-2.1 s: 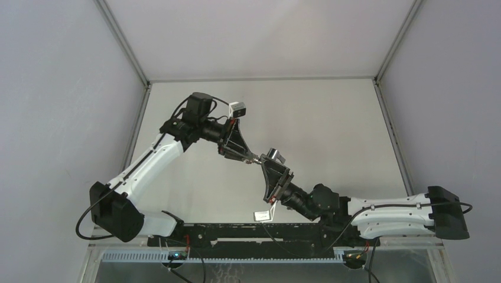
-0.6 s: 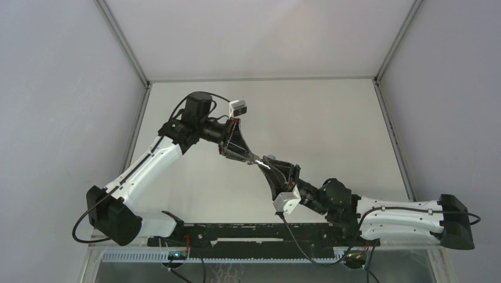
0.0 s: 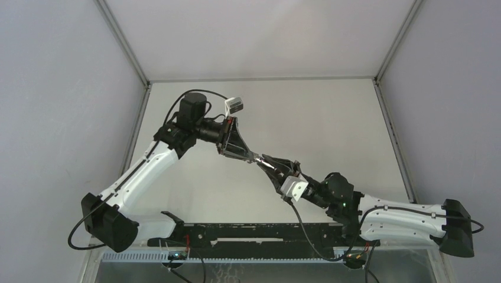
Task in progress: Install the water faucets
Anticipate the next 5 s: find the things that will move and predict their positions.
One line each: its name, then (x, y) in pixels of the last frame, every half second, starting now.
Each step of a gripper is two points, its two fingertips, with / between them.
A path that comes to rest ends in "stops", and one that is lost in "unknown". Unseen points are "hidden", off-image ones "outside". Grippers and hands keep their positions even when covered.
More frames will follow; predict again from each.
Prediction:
chrome faucet with lever handle: (267, 165) (272, 166) (274, 170) (274, 172) (272, 173) (270, 167) (266, 156) (265, 157) (264, 159) (263, 158) (262, 155)
small metal pipe fitting: (251, 158) (257, 159) (259, 163) (258, 165) (255, 168) (252, 164) (248, 157) (248, 158) stops
robot's left gripper: (254, 160)/(254, 158) (258, 161)/(258, 161) (260, 164)/(260, 165) (259, 167)/(259, 169) (256, 168)/(257, 172) (254, 162)/(255, 167) (251, 154)/(253, 158) (249, 153)/(251, 157) (249, 158)/(250, 162) (245, 168)/(246, 172) (245, 168)/(246, 172)
robot's right gripper: (257, 162)/(260, 157) (261, 164)/(263, 158) (265, 168)/(266, 162) (265, 171)/(264, 166) (264, 172)/(263, 168) (261, 166)/(261, 166) (257, 153)/(258, 156) (255, 151)/(257, 155) (255, 149)/(258, 159) (266, 149)/(269, 160) (281, 145)/(284, 155)

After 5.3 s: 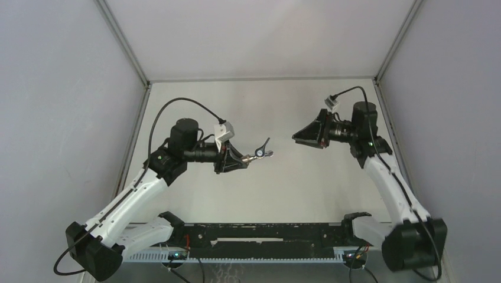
robot's left gripper: (246, 161)/(247, 164) (249, 163)/(249, 166) (249, 166)/(249, 168) (248, 162)/(249, 165) (247, 149)/(248, 153) (242, 154)/(243, 158) (240, 152)/(241, 156) (246, 155)/(247, 158) (246, 155)/(247, 158) (241, 151)/(242, 155) (239, 151)/(240, 155)
robot's right gripper: (292, 137)/(295, 140) (277, 155)/(283, 138) (261, 164)/(263, 147) (257, 155)/(257, 153) (256, 144)/(257, 145) (253, 141)/(260, 155) (279, 148)/(285, 147) (270, 150)/(274, 137) (258, 149)/(258, 146) (254, 145)/(255, 146) (255, 139)/(260, 153)

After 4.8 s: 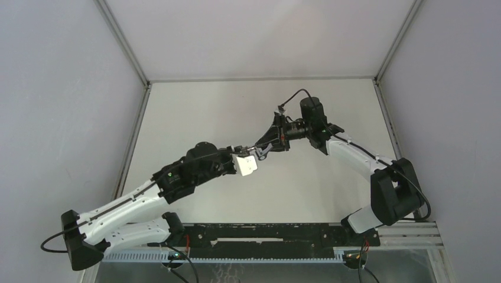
small metal pipe fitting: (243, 151) (240, 155) (241, 155) (245, 155) (248, 158) (247, 158) (243, 157) (240, 154) (238, 159) (249, 163) (255, 164)
robot's left gripper: (242, 148)/(243, 153) (237, 154)/(238, 158) (235, 152)/(237, 156) (248, 155)/(248, 159) (249, 161)/(249, 164) (249, 162)/(249, 165) (244, 157)/(245, 161) (240, 154)/(241, 158) (237, 158)/(238, 162) (249, 166)/(250, 168) (255, 170)/(255, 170)
robot's right gripper: (256, 144)/(258, 148) (257, 138)/(262, 154) (285, 131)/(289, 140) (279, 166)/(286, 137) (265, 164)/(268, 137) (261, 162)/(260, 152) (255, 152)/(255, 150) (254, 153)/(257, 159) (268, 148)/(273, 153) (276, 170)/(286, 144) (272, 163)/(281, 140)

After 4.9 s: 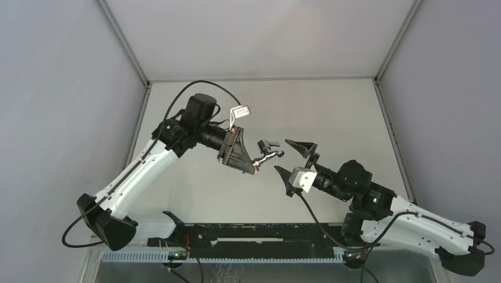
chrome faucet with lever handle: (268, 152) (268, 153) (267, 156) (265, 159) (263, 163) (261, 167) (262, 171) (266, 170) (264, 159) stops
small metal pipe fitting: (255, 164) (256, 165) (255, 166) (253, 170) (248, 171) (244, 173) (243, 172) (247, 166) (247, 157) stops
robot's left gripper: (255, 170)/(255, 171) (255, 171)/(255, 172) (254, 173)/(254, 174) (250, 173)/(251, 175) (248, 173)/(249, 176) (243, 172)/(244, 176) (242, 172)/(243, 176) (248, 163)/(249, 168) (246, 156)/(247, 160) stops
robot's right gripper: (274, 165)/(283, 141) (269, 160)/(276, 141) (266, 153)/(266, 147) (265, 156)/(265, 153) (265, 163)/(265, 160) (259, 170)/(259, 165) (258, 176)/(257, 171) (264, 172)/(264, 169) (272, 160)/(273, 151) (259, 159)/(260, 152) (254, 157)/(254, 156)

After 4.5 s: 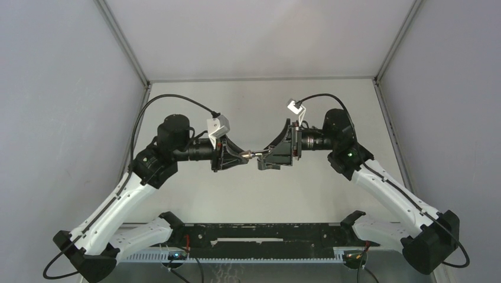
chrome faucet with lever handle: (264, 158) (263, 160) (263, 162) (262, 159) (259, 155) (262, 147) (263, 149) (263, 153) (264, 156) stops
robot's left gripper: (247, 155)/(247, 159) (244, 157)/(245, 161) (244, 156)/(245, 160) (244, 152)/(245, 156) (241, 153)/(243, 157) (243, 142)/(245, 145) (244, 150)/(245, 152) (243, 153)/(245, 156) (245, 156)/(246, 159) (242, 163)/(243, 167) (247, 160)/(248, 163)
robot's right gripper: (261, 159)/(263, 151) (254, 156)/(254, 155) (255, 157)/(255, 157) (255, 148)/(256, 155) (264, 141)/(268, 156) (281, 151)/(295, 136) (257, 169)/(265, 144) (260, 155)/(262, 148) (260, 161)/(262, 153) (255, 162)/(254, 161) (272, 137)/(282, 132)

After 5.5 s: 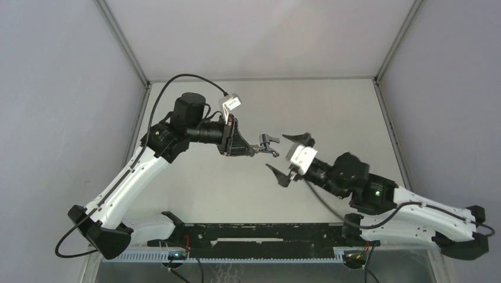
chrome faucet with lever handle: (267, 146) (267, 146) (264, 151) (264, 165) (259, 160) (260, 139) (260, 133) (260, 138) (261, 144) (259, 152) (257, 157)
small metal pipe fitting: (253, 149) (254, 148) (251, 152) (246, 163) (242, 157) (244, 137) (244, 131) (243, 135) (243, 144) (241, 153) (240, 159)
robot's left gripper: (253, 150)/(254, 152) (254, 149)/(256, 150) (251, 152)/(252, 154) (247, 163)/(247, 166) (242, 157)/(243, 161) (245, 136)/(247, 137) (244, 130)/(246, 130) (242, 134)/(244, 134) (245, 146)/(246, 148) (240, 156)/(240, 159) (240, 159)/(240, 163)
robot's right gripper: (266, 163)/(280, 136) (259, 150)/(265, 138) (258, 150)/(260, 143) (255, 170)/(255, 164) (260, 164)/(258, 155) (264, 163)/(277, 136) (252, 151)/(261, 131) (256, 141)/(259, 135) (261, 147)/(263, 139) (257, 147)/(257, 145) (270, 130)/(285, 124)

